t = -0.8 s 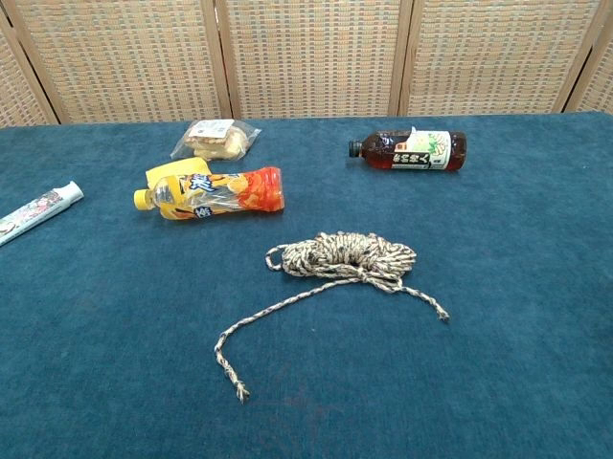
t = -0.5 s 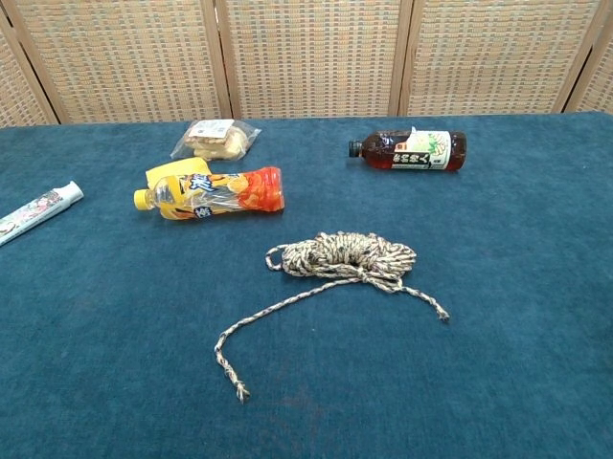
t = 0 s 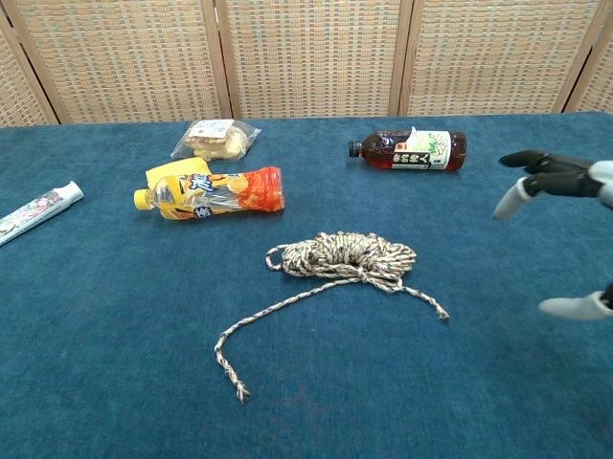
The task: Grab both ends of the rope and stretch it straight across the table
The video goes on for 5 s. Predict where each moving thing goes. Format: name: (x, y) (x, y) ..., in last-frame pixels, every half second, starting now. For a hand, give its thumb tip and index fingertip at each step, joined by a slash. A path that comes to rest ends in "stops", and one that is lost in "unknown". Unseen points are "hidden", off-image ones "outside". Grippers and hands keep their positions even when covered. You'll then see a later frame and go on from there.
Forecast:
left robot hand: outside outside outside outside outside outside outside outside outside (66, 338)/(136, 282) (144, 363)/(197, 343)
right robot hand: (540, 306)/(496, 216) (479, 316)/(449, 246) (430, 322)/(413, 269) (431, 317)/(423, 268) (445, 305)/(440, 270) (450, 299)/(448, 280) (446, 298)/(447, 288) (442, 292)/(444, 287) (437, 285)/(439, 280) (433, 280)/(435, 275) (432, 282)/(434, 277)

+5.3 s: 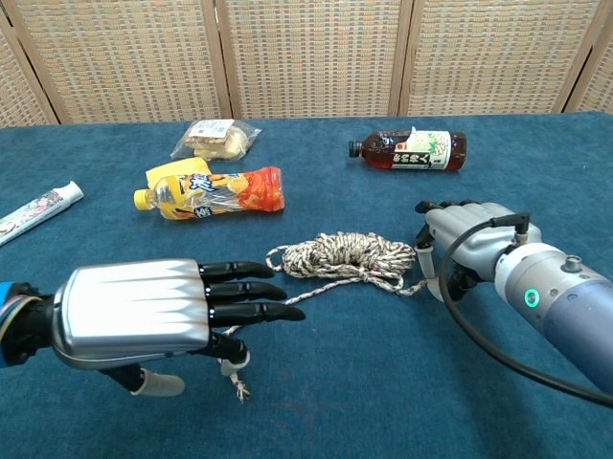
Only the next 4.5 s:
bundled beige speckled rope: (336, 270) (336, 270) (336, 270) (336, 269) (336, 265) (335, 254) (324, 241) (314, 233) (325, 247) (325, 247)
left robot hand: (183, 386)/(226, 374) (226, 387)/(255, 377) (239, 380)/(250, 378) (239, 371)/(243, 372) (214, 345)/(218, 346) (102, 259)/(108, 256) (35, 224)/(42, 221) (21, 229)/(39, 208) (6, 237)/(70, 140) outside
right robot hand: (428, 283)/(430, 278) (435, 283)/(438, 278) (438, 283)/(440, 278) (438, 281)/(440, 277) (442, 272)/(443, 267) (489, 238)/(490, 232) (533, 215)/(533, 209) (542, 223)/(537, 200) (548, 230)/(525, 133) (601, 210)/(565, 90)

